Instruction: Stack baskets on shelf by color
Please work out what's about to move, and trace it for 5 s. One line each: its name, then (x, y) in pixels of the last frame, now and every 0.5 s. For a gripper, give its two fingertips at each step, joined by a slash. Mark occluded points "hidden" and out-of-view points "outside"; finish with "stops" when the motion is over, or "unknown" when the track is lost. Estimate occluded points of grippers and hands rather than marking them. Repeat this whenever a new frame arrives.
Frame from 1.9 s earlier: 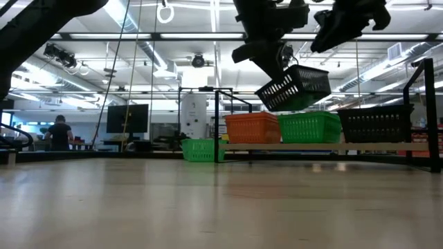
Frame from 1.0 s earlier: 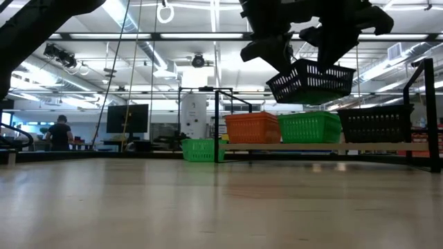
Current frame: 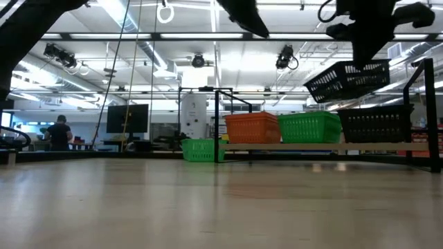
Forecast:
black plastic basket: (348, 81) (356, 80) (368, 87) (371, 92) (373, 98) stops
robot's left gripper: (270, 38)/(270, 36) (261, 14)/(259, 7) (260, 13)/(257, 5) (259, 14)/(257, 6) (259, 14)/(257, 6) (259, 15)/(256, 6) (258, 2)/outside outside (243, 22)/(243, 21) (204, 37)/(203, 35) (194, 54)/(193, 53)
robot's right gripper: (358, 70)/(357, 70) (382, 66)/(380, 66) (398, 69)/(396, 69) (403, 74)/(396, 75) (401, 74)/(391, 75) (410, 73)/(399, 74) (379, 54)/(371, 56) (377, 44)/(371, 48) (399, 44)/(392, 48) (373, 75)/(367, 79) (344, 79)/(343, 80)

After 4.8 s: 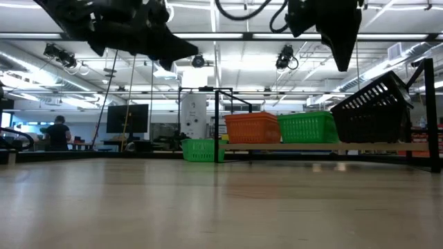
black plastic basket: (374, 100) (374, 100) (374, 100) (374, 100) (366, 93) (365, 77) (365, 83) (365, 88) (364, 96) (366, 103) (369, 110)
robot's left gripper: (199, 50)/(198, 48) (190, 56)/(189, 54) (190, 58)/(188, 56) stops
robot's right gripper: (344, 69)/(343, 72) (344, 81)/(343, 82) (355, 91)/(353, 90) (377, 101)/(374, 98) (373, 92)/(372, 92) (365, 71)/(366, 71) (364, 78)/(364, 78) (369, 83)/(369, 83) (371, 99)/(371, 99) (370, 96)/(370, 95) (359, 81)/(359, 80)

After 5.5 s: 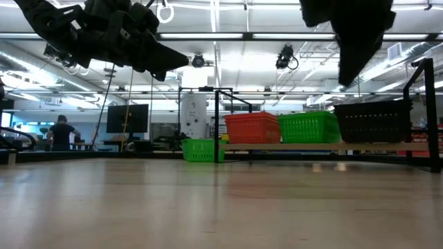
robot's left gripper: (188, 62)/(186, 59) (186, 63)/(183, 59) (187, 62)/(184, 58) (187, 70)/(185, 67) (177, 106)/(177, 106) (177, 106)/(177, 106) (195, 113)/(196, 113) (191, 138)/(192, 139) (197, 129)/(200, 135) (196, 137)/(199, 144) (193, 146)/(195, 149)
robot's right gripper: (342, 82)/(343, 85) (372, 120)/(374, 117) (375, 117)/(376, 113) (373, 112)/(375, 107) (347, 58)/(349, 59) (354, 64)/(355, 65) (315, 78)/(322, 77) (314, 84)/(321, 83) (312, 81)/(319, 79) (308, 74)/(314, 71) (306, 76)/(312, 72)

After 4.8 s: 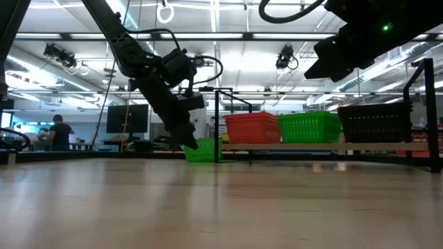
green plastic basket: (202, 150) (194, 146) (190, 138) (197, 132) (204, 126) (207, 129) (207, 139) (208, 148) (208, 150) (208, 150) (220, 134)
robot's left gripper: (196, 144)/(198, 148) (188, 154)/(188, 154) (183, 135)/(183, 136) (186, 125)/(186, 125) (190, 126)/(190, 126) (194, 125)/(194, 125) (197, 123)/(197, 123) (200, 119)/(200, 118) (179, 67)/(178, 66) (153, 57)/(150, 48) (154, 58)/(151, 49)
robot's right gripper: (305, 75)/(312, 72) (306, 75)/(312, 71) (304, 82)/(308, 77) (259, 50)/(256, 52) (221, 57)/(220, 59) (219, 94)/(218, 92) (216, 94)/(215, 94) (223, 103)/(221, 102) (230, 118)/(228, 116) (203, 125)/(204, 124) (214, 153)/(215, 150)

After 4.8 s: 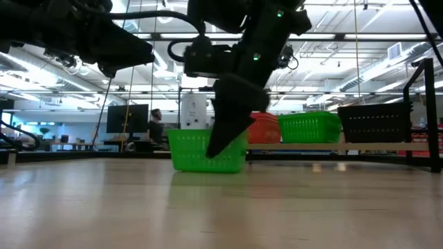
green plastic basket: (208, 150) (240, 111) (280, 77) (303, 90) (305, 112) (304, 119) (304, 122) stops
robot's left gripper: (154, 58)/(151, 49) (154, 58)/(151, 49) (154, 56)/(151, 46) (153, 51)/(149, 40) (152, 52)/(149, 41) (152, 52)/(149, 41) (152, 52)/(149, 41) (153, 60)/(152, 51) (148, 39)/(144, 30) (118, 44)/(118, 44) (98, 34)/(98, 34)
robot's right gripper: (206, 155)/(207, 151) (221, 140)/(221, 139) (285, 55)/(286, 55) (304, 91)/(304, 91) (303, 110)/(303, 110) (303, 109)/(303, 109) (297, 107)/(299, 107) (295, 82)/(297, 83) (303, 38)/(300, 47) (333, 33)/(333, 34) (368, 1)/(367, 1)

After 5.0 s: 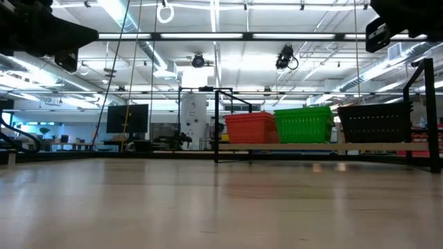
robot's left gripper: (98, 34)/(98, 34) (85, 32)/(85, 31) (80, 32)/(80, 32) (101, 39)/(101, 39) (115, 55)/(115, 55) (118, 63)/(118, 63) stops
robot's right gripper: (368, 1)/(367, 1) (377, 16)/(377, 16) (382, 22)/(382, 22) (371, 29)/(371, 29) (367, 35)/(367, 35) (355, 44)/(355, 44) (353, 46)/(352, 47) (352, 44)/(352, 44) stops

